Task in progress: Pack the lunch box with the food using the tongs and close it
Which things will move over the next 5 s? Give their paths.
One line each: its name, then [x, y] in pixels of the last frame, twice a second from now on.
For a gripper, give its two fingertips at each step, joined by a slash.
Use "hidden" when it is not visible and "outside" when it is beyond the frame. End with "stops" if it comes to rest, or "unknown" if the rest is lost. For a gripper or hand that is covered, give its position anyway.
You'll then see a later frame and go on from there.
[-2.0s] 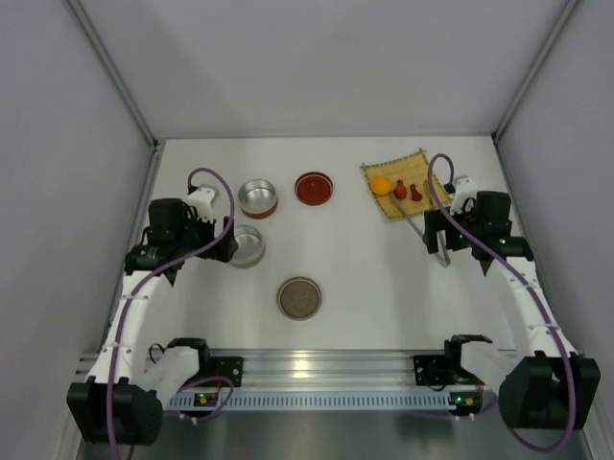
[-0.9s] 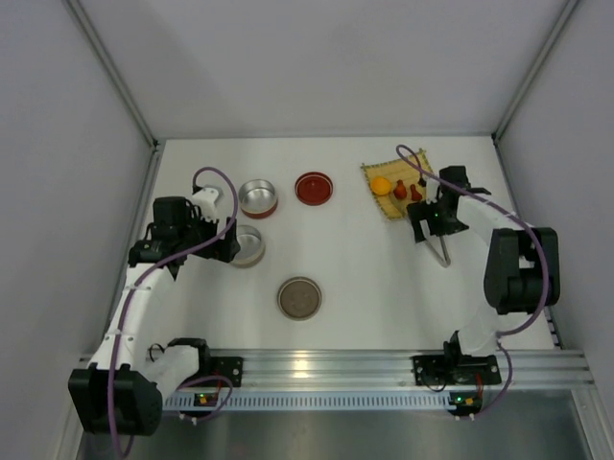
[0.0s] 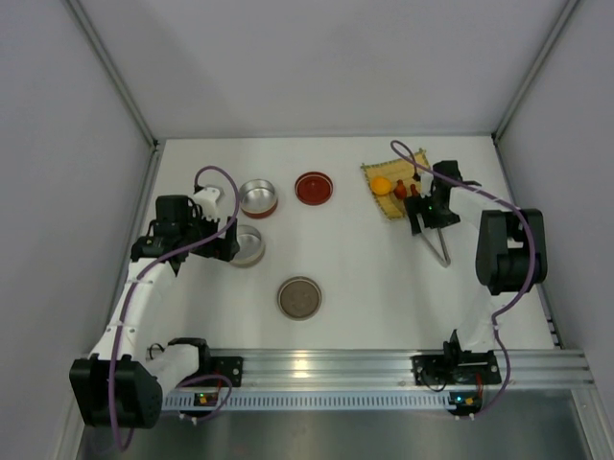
metal tongs: [425, 220] [425, 222] [425, 222] [425, 221] [430, 221] [434, 221] [434, 216] [434, 214] [434, 213] [435, 209] [438, 193]
robot's right gripper: [413, 234]/[438, 227] [418, 239]/[439, 233] [414, 238]/[443, 230] [412, 231]/[434, 226] [417, 233]/[434, 229] [426, 224]/[442, 221] [429, 221]/[444, 218] [427, 218]/[444, 215] [424, 215]/[444, 212] [429, 215]/[441, 213] [434, 194]/[447, 190]

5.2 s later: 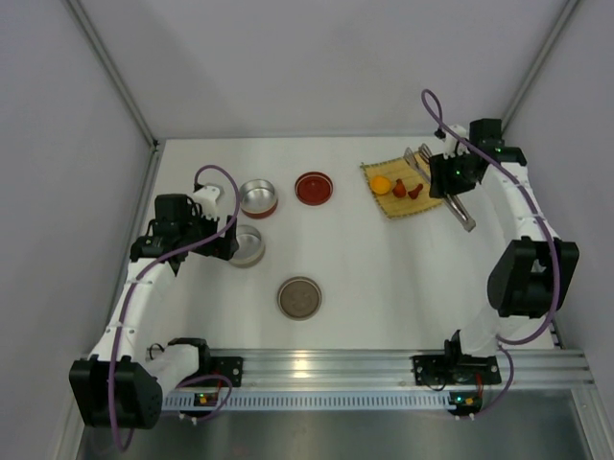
metal tongs: [439, 185] [435, 188] [430, 191] [420, 198] [414, 200] [406, 203] [411, 208] [415, 213] [413, 215] [411, 217] [410, 218]
robot's right gripper: [431, 195]/[445, 191] [427, 201]/[441, 197] [423, 200]/[433, 197] [413, 207]/[422, 206] [408, 209]/[417, 209] [399, 211]/[407, 211] [404, 207]/[414, 207] [407, 219]/[416, 219] [400, 228]/[409, 229] [400, 230]/[408, 232] [401, 224]/[408, 228]

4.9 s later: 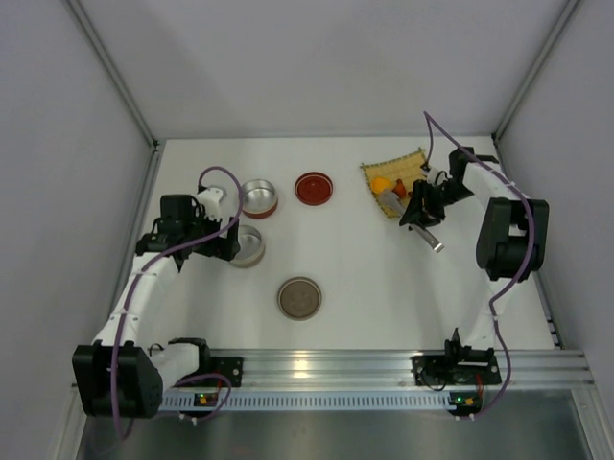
metal tongs: [410, 218] [410, 216] [411, 212] [418, 206] [391, 194] [352, 194] [324, 203] [304, 209] [317, 203] [373, 196] [433, 201]
round orange food: [381, 186] [381, 186] [381, 185] [388, 175] [353, 162] [308, 168] [279, 183] [260, 193] stops
robot's left gripper: [210, 239]/[239, 248] [210, 240]/[239, 248] [210, 241]/[239, 249] [210, 241]/[239, 249] [203, 238]/[232, 243] [192, 235]/[218, 233] [193, 235]/[218, 234] [194, 239]/[220, 238] [194, 239]/[220, 239] stops
robot's right gripper: [401, 225]/[408, 229] [401, 220]/[408, 226] [401, 218]/[404, 221] [408, 211]/[411, 213] [389, 203]/[393, 203] [329, 203]/[332, 202] [306, 216]/[309, 215] [300, 219]/[303, 217] [298, 220]/[306, 215] [385, 200]/[395, 196] [431, 213]/[445, 207]

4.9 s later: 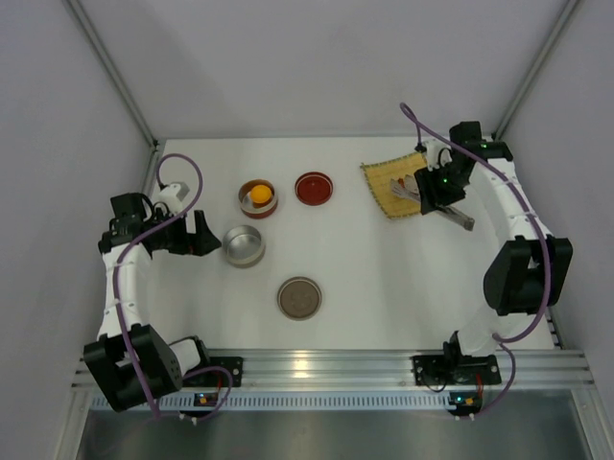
metal tongs: [430, 202] [431, 199] [427, 197] [424, 195] [417, 195] [416, 197] [416, 197] [418, 198] [417, 197] [415, 196] [415, 190]
plump red-orange chicken piece: [399, 190] [399, 190] [399, 190] [399, 190] [399, 188] [400, 187] [398, 188] [401, 186] [398, 187] [396, 187] [392, 179]
robot's right gripper: [423, 213]/[436, 208] [433, 213]/[449, 208] [422, 210]/[438, 206] [416, 203]/[433, 199] [410, 203]/[426, 200] [407, 206]/[421, 203] [410, 206]/[421, 203] [409, 206]/[423, 203] [412, 209]/[421, 207] [410, 203]/[418, 202] [410, 198]/[418, 195]

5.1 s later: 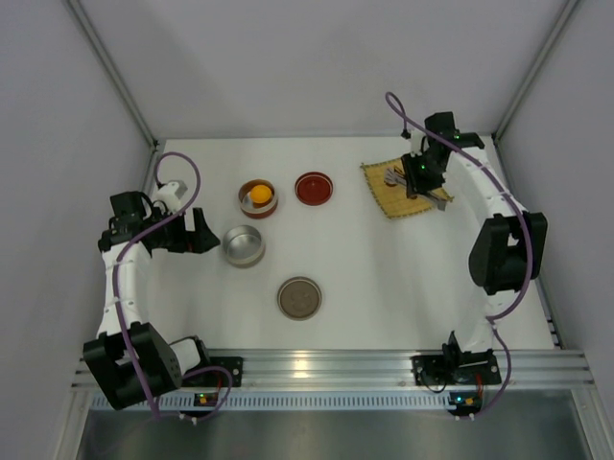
metal tongs: [414, 188] [341, 204] [297, 224] [282, 239] [283, 239] [285, 236] [290, 232] [416, 188] [436, 208] [430, 208] [427, 206]
plump red-orange chicken piece: [391, 177] [308, 194] [260, 221] [246, 239] [244, 244] [242, 246] stops
robot's left gripper: [193, 239]/[219, 241] [190, 228]/[214, 225] [183, 229]/[204, 221] stops
robot's right gripper: [408, 196]/[416, 194] [338, 212]/[344, 207] [289, 234]/[293, 228] [280, 251]/[285, 245] [273, 251]/[277, 244] [269, 258]/[277, 246] [281, 245]/[289, 234] [407, 197]/[421, 193] [431, 214]/[448, 213] [421, 217]/[439, 217] [415, 214]/[431, 216]

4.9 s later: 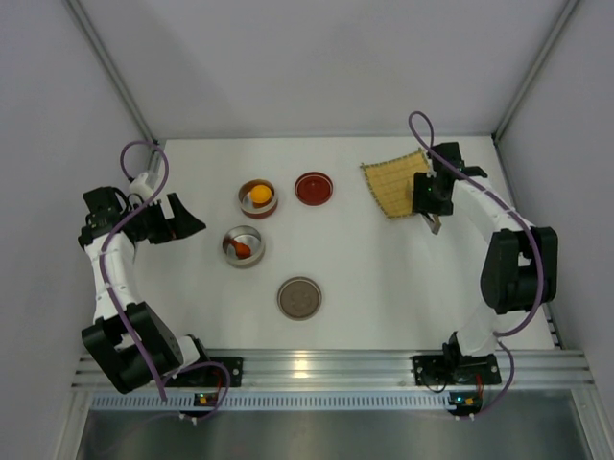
metal tongs: [427, 206] [425, 207] [424, 208] [417, 201] [379, 203] [304, 230] [288, 239] [288, 237] [295, 224] [411, 186] [444, 201]
small dark red drumstick: hidden hidden hidden [397, 181] [344, 181] [257, 216] [244, 231] [250, 237] stops
robot's right gripper: [415, 213]/[432, 214] [415, 214]/[429, 215] [420, 215]/[427, 215] [421, 206]/[428, 206] [365, 210]/[370, 207] [295, 242]/[299, 237] [283, 250]/[287, 244] [281, 248]/[287, 241] [286, 237]/[293, 229] [409, 193]/[418, 189] [436, 212]/[448, 209]

